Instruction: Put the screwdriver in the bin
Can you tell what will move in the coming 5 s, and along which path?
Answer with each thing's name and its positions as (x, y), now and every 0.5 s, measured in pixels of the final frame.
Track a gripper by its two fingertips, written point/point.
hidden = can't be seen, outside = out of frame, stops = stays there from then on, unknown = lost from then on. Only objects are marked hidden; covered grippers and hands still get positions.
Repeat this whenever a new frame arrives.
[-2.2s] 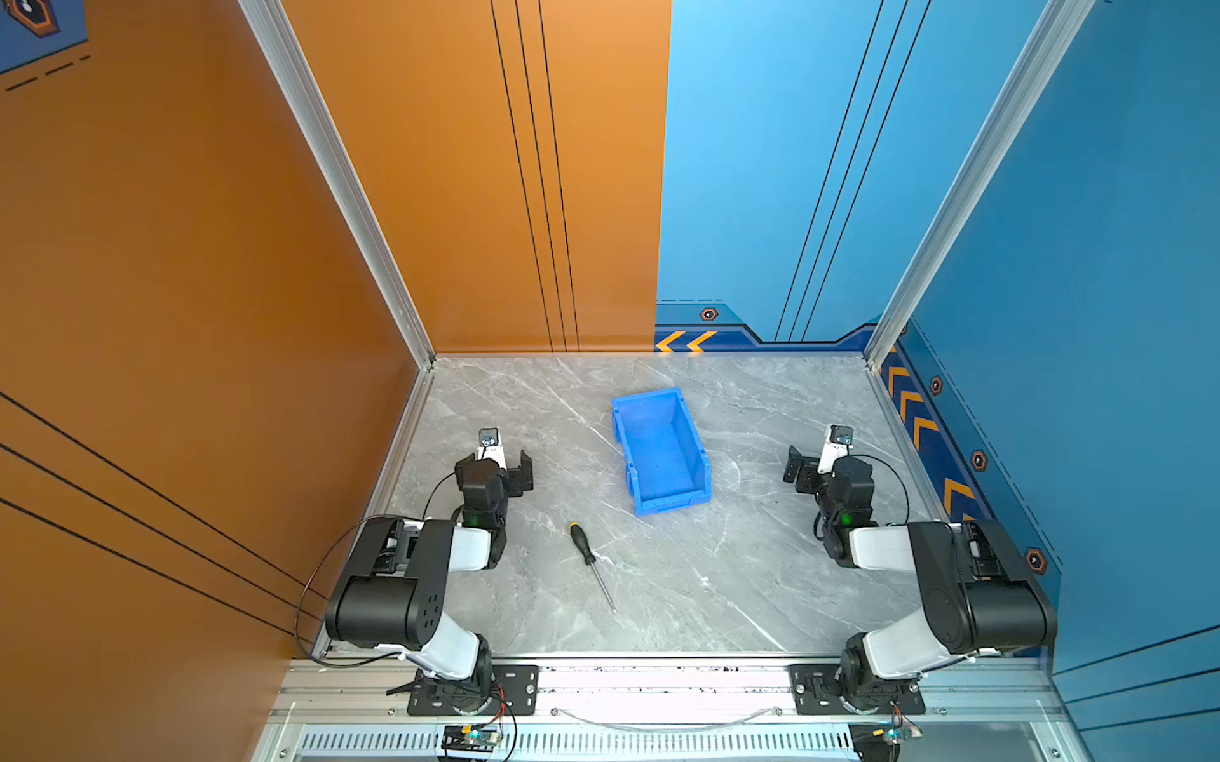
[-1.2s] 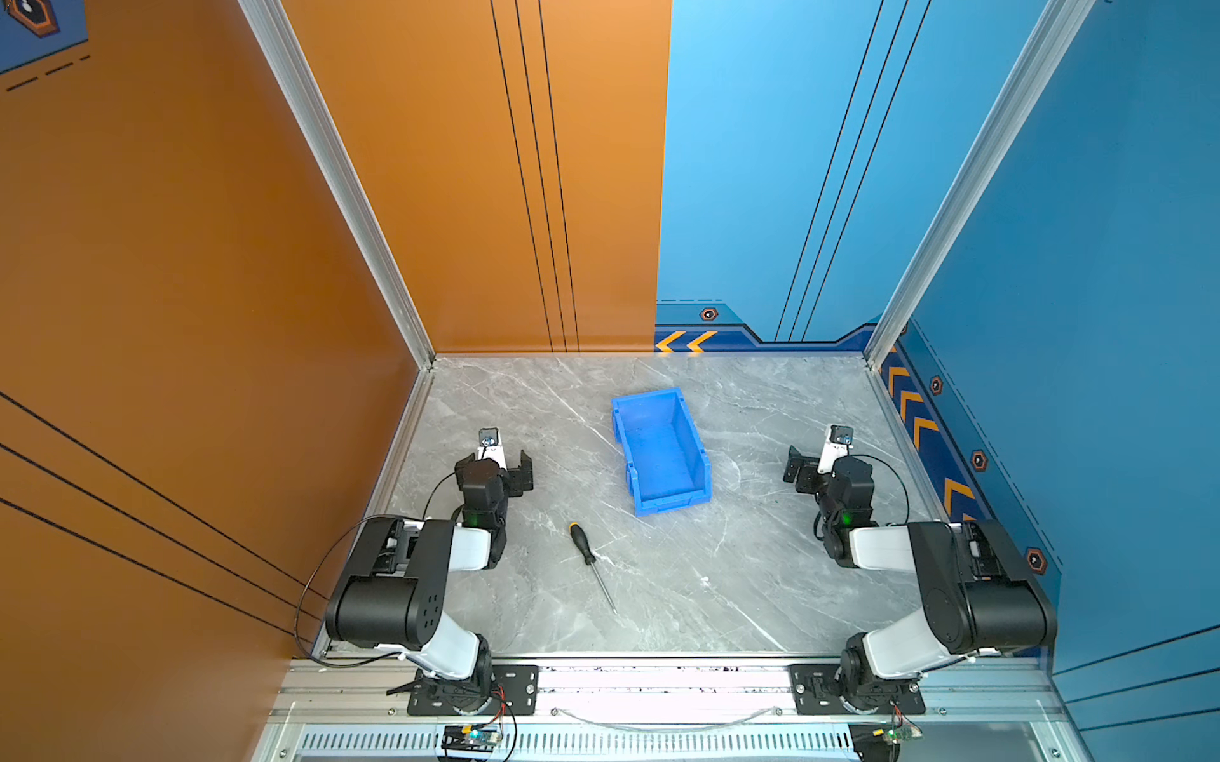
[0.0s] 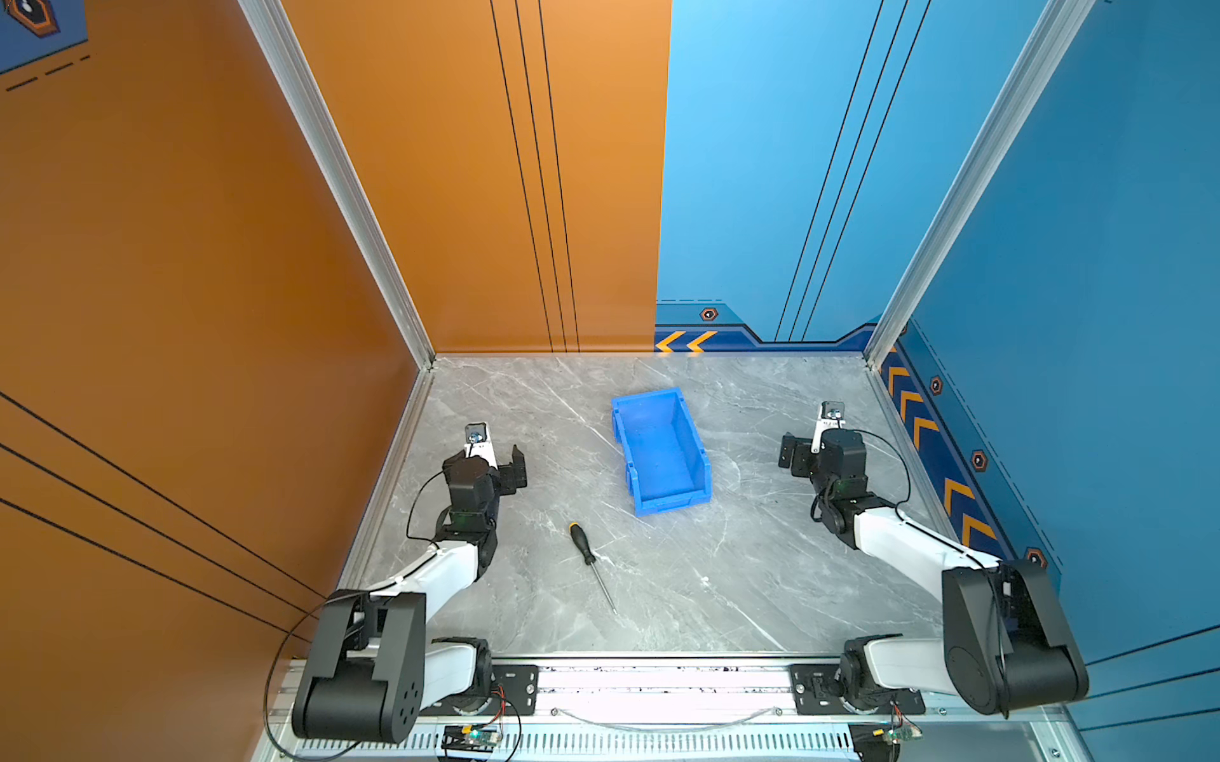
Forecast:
black-handled screwdriver: (589, 558) (589, 558) (589, 558) (589, 558) (589, 558) (589, 558) (590, 559) (594, 559) (597, 553) (604, 527) (622, 492)
robot's left gripper: (465, 449)/(512, 445) (475, 454)/(521, 446) (510, 482)/(554, 480) (506, 504)/(548, 496) (501, 534)/(538, 512) (498, 545)/(533, 518) (492, 544)/(528, 516) (492, 543)/(527, 515) (491, 540)/(526, 513) (494, 535)/(530, 510) (519, 522)/(557, 508)
robot's right gripper: (788, 436)/(837, 440) (750, 430)/(803, 430) (670, 455)/(716, 441) (606, 466)/(650, 446) (567, 510)/(611, 488) (570, 529)/(606, 511) (572, 539)/(600, 523) (578, 539)/(591, 532) (578, 537)/(589, 531) (575, 501)/(587, 496) (604, 460)/(617, 456)

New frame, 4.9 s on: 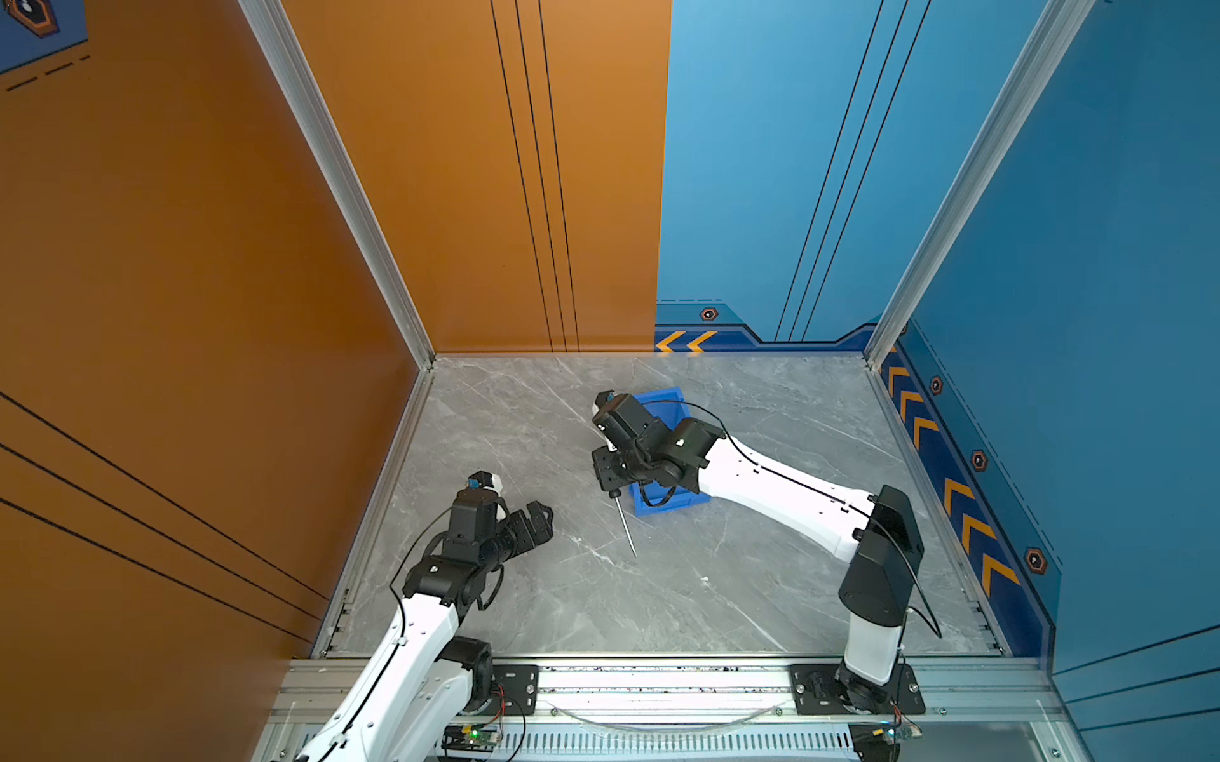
black-handled screwdriver: (618, 497) (654, 459) (664, 452) (664, 448) (659, 447) (654, 453) stops
robot's left gripper: (513, 524)/(551, 508) (565, 500)/(605, 504) (597, 501)/(637, 517) (601, 508)/(643, 527) (598, 508)/(640, 526) (594, 510)/(637, 525) (584, 507)/(628, 520) (573, 510)/(618, 520) (566, 513)/(611, 525) (548, 521)/(595, 535) (506, 512)/(558, 517)
robot's right gripper: (598, 467)/(610, 463) (638, 428)/(651, 426) (657, 425)/(668, 423) (652, 412)/(663, 410) (649, 419)/(660, 417) (643, 431)/(653, 430) (642, 435)/(652, 433) (637, 437)/(648, 435) (635, 434)/(650, 431) (625, 410)/(646, 406) (650, 428)/(691, 414)

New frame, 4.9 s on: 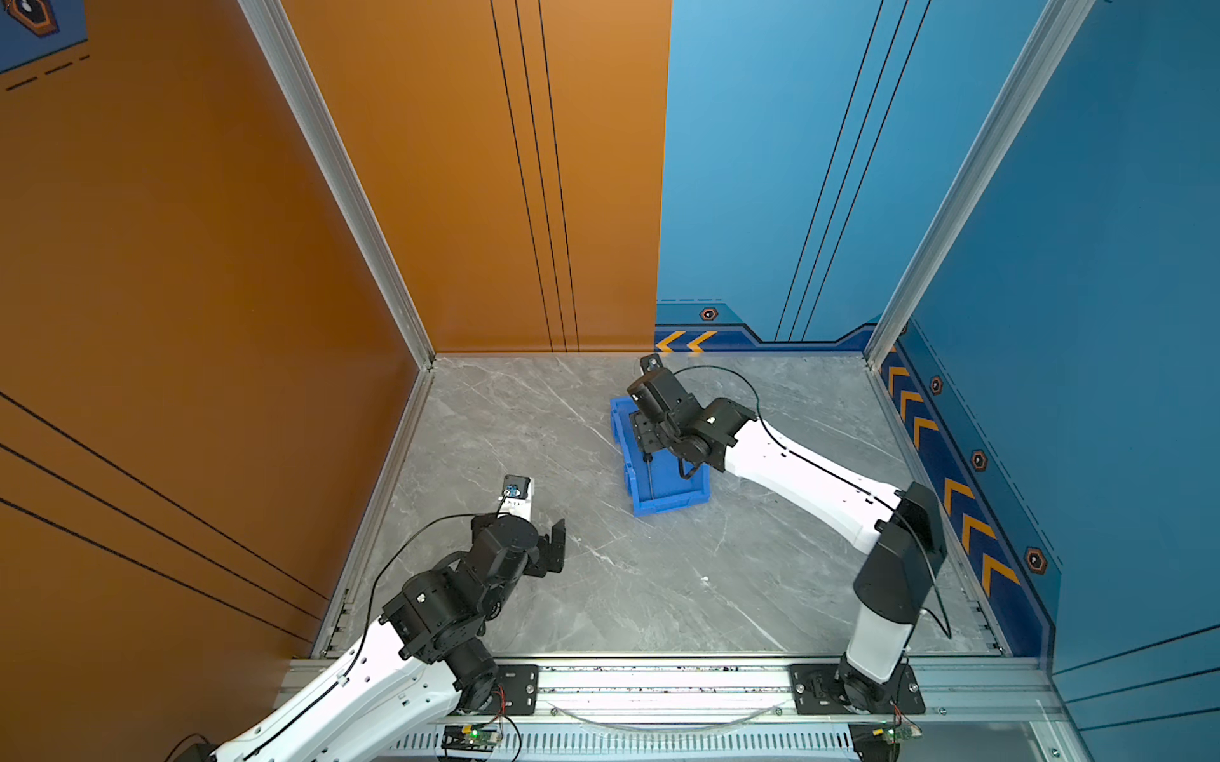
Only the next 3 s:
robot's left gripper: (513, 514)/(564, 521) (490, 499)/(543, 500) (489, 480)/(542, 483) (478, 474)/(526, 473) (473, 465)/(519, 462) (477, 457)/(522, 454) (472, 454)/(517, 450)
robot's right gripper: (641, 422)/(676, 411) (719, 441)/(773, 431) (803, 468)/(860, 475) (800, 483)/(855, 483) (795, 477)/(846, 479) (792, 464)/(841, 468) (801, 449)/(850, 459)

